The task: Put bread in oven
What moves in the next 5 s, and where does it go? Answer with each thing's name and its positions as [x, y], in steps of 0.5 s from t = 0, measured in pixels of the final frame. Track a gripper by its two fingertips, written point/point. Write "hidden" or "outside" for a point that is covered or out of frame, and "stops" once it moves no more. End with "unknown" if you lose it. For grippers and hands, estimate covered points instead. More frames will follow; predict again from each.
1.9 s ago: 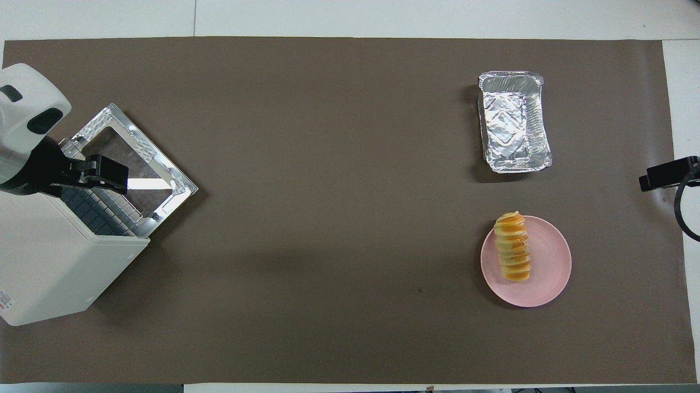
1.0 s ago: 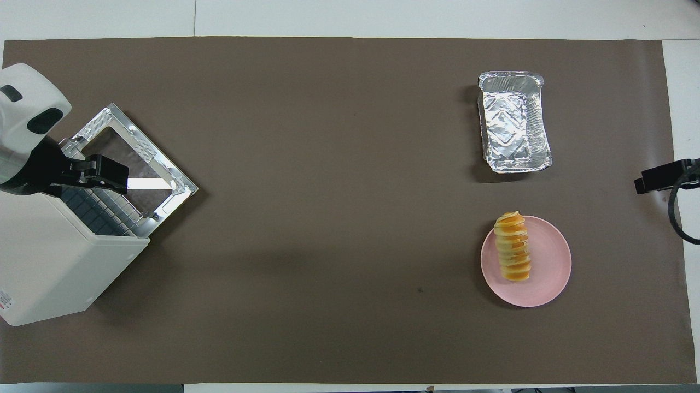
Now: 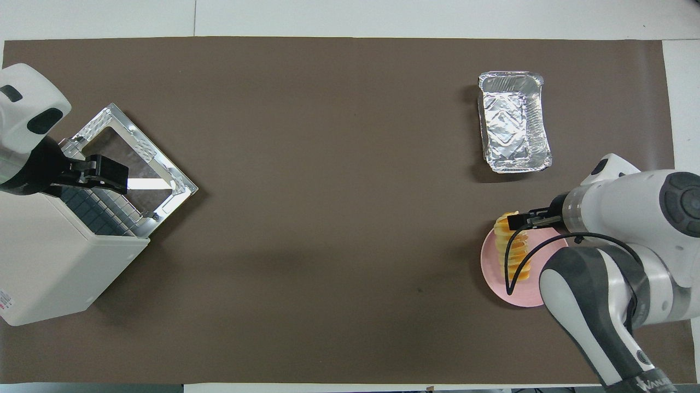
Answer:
ridged golden bread: [513, 247] [513, 247] [513, 247] [513, 247] [515, 244] [522, 230] [528, 185] [523, 136] [517, 121] [523, 125] [517, 125]
robot's right gripper: [557, 213]/[514, 220] [540, 230]/[501, 239] [538, 230]/[500, 242] [534, 233]/[500, 244] [518, 236]/[510, 239] [520, 226]/[516, 227] [532, 178]/[527, 180] [522, 127]/[517, 129] [520, 114]/[516, 115] [522, 119]/[518, 119] [517, 119]/[512, 120]

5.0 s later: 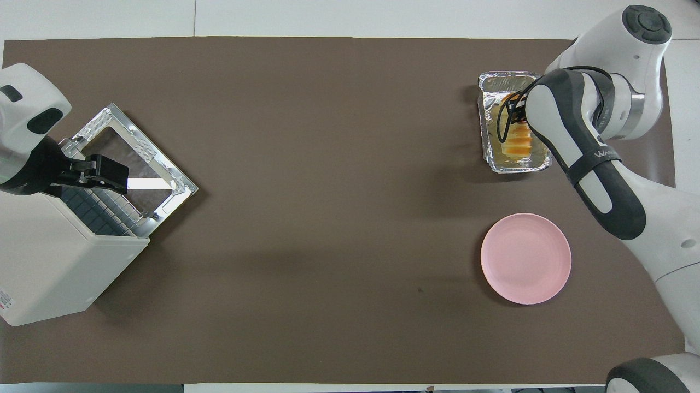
ridged golden bread: [516, 126] [516, 127] [514, 126] [514, 126] [516, 126] [516, 127] [505, 127] [457, 131] [349, 156] [327, 177] [327, 181]
aluminium foil tray: [514, 121] [514, 121] [514, 121] [514, 121] [516, 122] [517, 123] [503, 122] [450, 126] [337, 149] [316, 171] [318, 177]
robot's right gripper: [517, 119]/[512, 120] [533, 115]/[503, 119] [564, 108]/[526, 114] [562, 114]/[526, 121] [546, 118]/[532, 121] [538, 120]/[537, 120] [540, 116]/[539, 116] [489, 118]/[489, 118] [375, 148]/[374, 148] [345, 171]/[344, 171] [348, 175]/[346, 174]

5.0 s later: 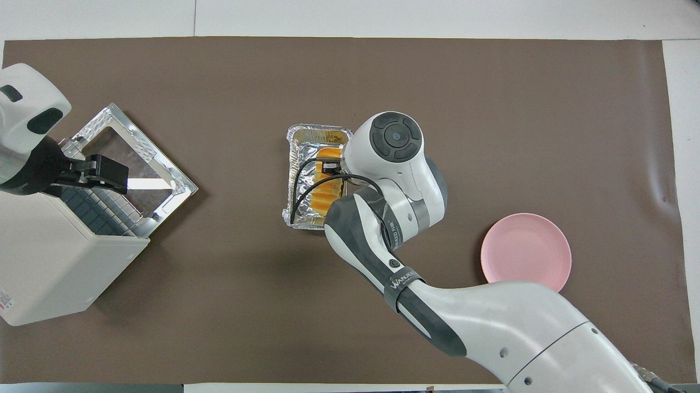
robot's left gripper: [120, 185]/[57, 189] [120, 185]/[57, 189] [120, 185]/[57, 189] [120, 185]/[57, 189] [120, 185]/[57, 189] [120, 185]/[57, 189] [120, 185]/[57, 189] [120, 185]/[57, 189] [120, 185]/[57, 189] [124, 193]/[61, 196] [233, 196]/[173, 191]
robot's right gripper: [347, 175]/[345, 175] [359, 174]/[333, 171] [450, 137]/[406, 130] [582, 126]/[535, 128] [641, 157]/[589, 165] [669, 172]/[613, 182] [690, 174]/[632, 183] [695, 176]/[635, 184] stops

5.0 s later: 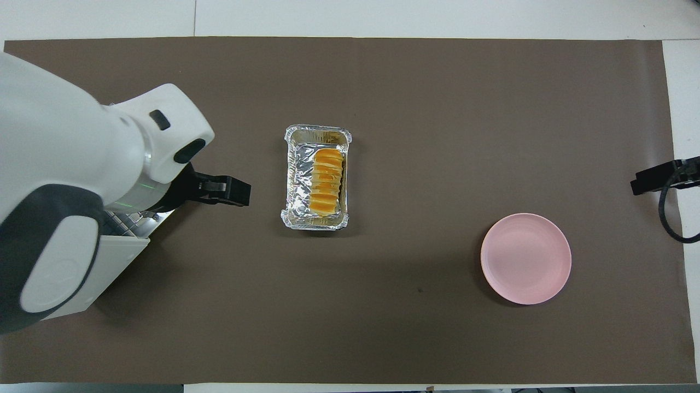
ridged golden bread: [326, 182] [326, 182] [326, 182] hidden hidden [325, 182] hidden [185, 145] [140, 158] [103, 174] [96, 187]
aluminium foil tray: [317, 177] [317, 177] [317, 177] [317, 177] [318, 177] [318, 177] [277, 153] [178, 147] [127, 163] [90, 178] [85, 184]
robot's left gripper: [239, 196]/[180, 191] [350, 157]/[303, 156] [378, 168]/[337, 164] [361, 181]/[338, 179] [349, 190]/[338, 189] [347, 187]/[346, 187] [313, 160]/[312, 160] [214, 132]/[213, 132] [141, 137]/[141, 137] [110, 157]/[110, 157] [106, 169]/[106, 169]

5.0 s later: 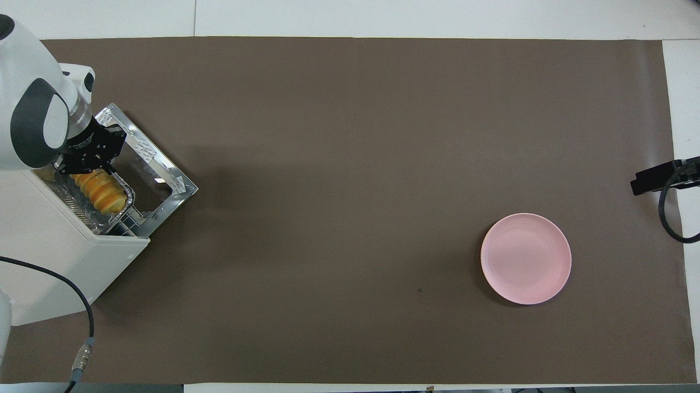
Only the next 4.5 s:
ridged golden bread: [96, 187] [88, 190] stops
robot's left gripper: [107, 168]/[106, 168] [98, 172]/[98, 173] [95, 175]/[95, 176] [102, 164]/[81, 177] [109, 122]/[66, 147] [89, 127]/[34, 139] [31, 183]/outside [32, 190]/outside [42, 191]/outside [71, 194]/[11, 187]

